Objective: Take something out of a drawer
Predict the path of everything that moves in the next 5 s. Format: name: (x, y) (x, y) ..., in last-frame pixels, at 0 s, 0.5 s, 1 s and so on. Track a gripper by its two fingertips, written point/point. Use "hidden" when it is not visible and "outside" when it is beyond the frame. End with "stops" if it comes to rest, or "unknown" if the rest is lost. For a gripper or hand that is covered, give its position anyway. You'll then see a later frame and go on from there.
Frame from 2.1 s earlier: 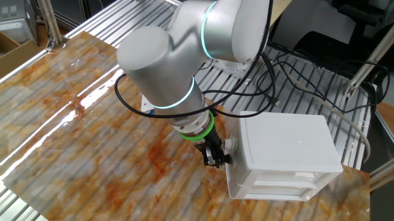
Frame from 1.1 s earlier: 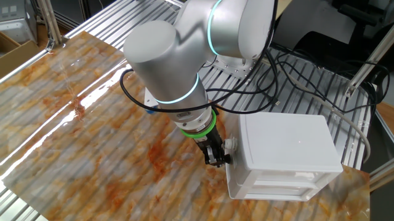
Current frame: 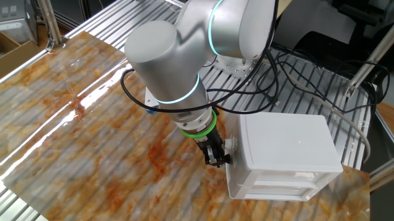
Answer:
white drawer with black knob: (265, 165) (265, 165) (265, 165) (263, 165) (260, 165) (257, 166) (254, 166) (251, 166) (245, 167) (240, 168) (237, 168)
wooden block: hidden hidden hidden hidden hidden hidden (240, 168) (237, 168) (232, 169) (228, 170) (225, 171)
gripper: (224, 164)/(223, 157) (223, 164)/(222, 158) (223, 164)/(222, 158) (222, 164)/(221, 158) (219, 164)/(218, 158) (215, 165)/(214, 159) (212, 166)/(211, 159) (208, 166)/(207, 160) (203, 168)/(202, 162) (197, 169)/(196, 163) (193, 170)/(192, 164)

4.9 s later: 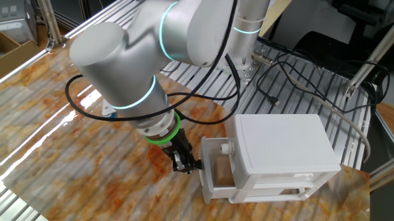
white drawer with black knob: (238, 168) (233, 168) (230, 169) (230, 169) (228, 170) (226, 170) stops
wooden block: (226, 171) (222, 171) (219, 172) (218, 172) (216, 173) (215, 173) stops
gripper: (193, 170)/(192, 164) (189, 170)/(188, 164) (186, 172)/(185, 165) (185, 172)/(184, 165) (184, 172)/(183, 166) (181, 174)/(180, 167) (180, 175)/(179, 168) (180, 174)/(179, 168) (181, 176)/(179, 165) (181, 178)/(179, 159) (185, 175)/(183, 156)

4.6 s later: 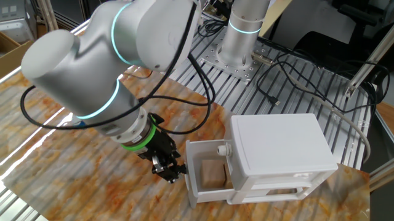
gripper: (181, 178)/(179, 159) (185, 175)/(183, 156) (197, 171)/(195, 151) (209, 169)/(207, 150) (215, 167)/(213, 148) (217, 169)/(216, 150) (217, 174)/(216, 147) (216, 178)/(215, 147) (216, 181)/(216, 150) (216, 182)/(216, 152) (215, 185)/(215, 155)

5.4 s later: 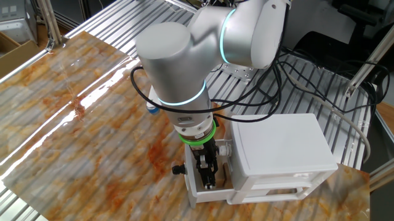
gripper: (215, 187)/(215, 157) (216, 185)/(217, 160) (216, 185)/(217, 160) (216, 185)/(217, 160) (216, 185)/(217, 160) (216, 185)/(217, 161) (218, 179)/(216, 162) stops

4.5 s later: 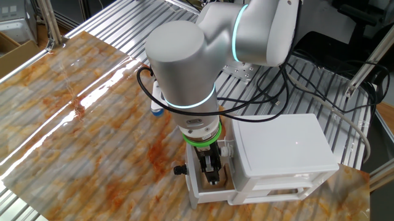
gripper: (217, 180)/(216, 163) (217, 180)/(216, 163) (217, 180)/(216, 163) (216, 182)/(214, 164) (214, 192)/(211, 163) (215, 192)/(212, 161) (217, 191)/(213, 160) (217, 192)/(214, 161) (218, 190)/(214, 165) (218, 186)/(215, 168) (219, 182)/(215, 164)

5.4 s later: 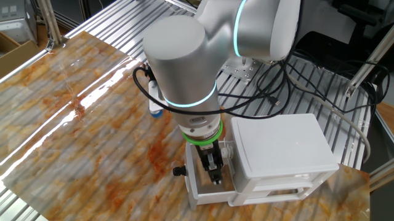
wooden block: (212, 171) (210, 167) (208, 165) (208, 164) (206, 163) (203, 159) (201, 155) (193, 149) (184, 144) (179, 143) (179, 143)
gripper: (219, 176)/(215, 158) (218, 174)/(214, 155) (217, 171)/(213, 152) (216, 169)/(211, 150) (215, 167)/(209, 148) (213, 162)/(207, 143) (213, 156)/(201, 139) (207, 147)/(191, 133) (196, 140)/(179, 128) stops

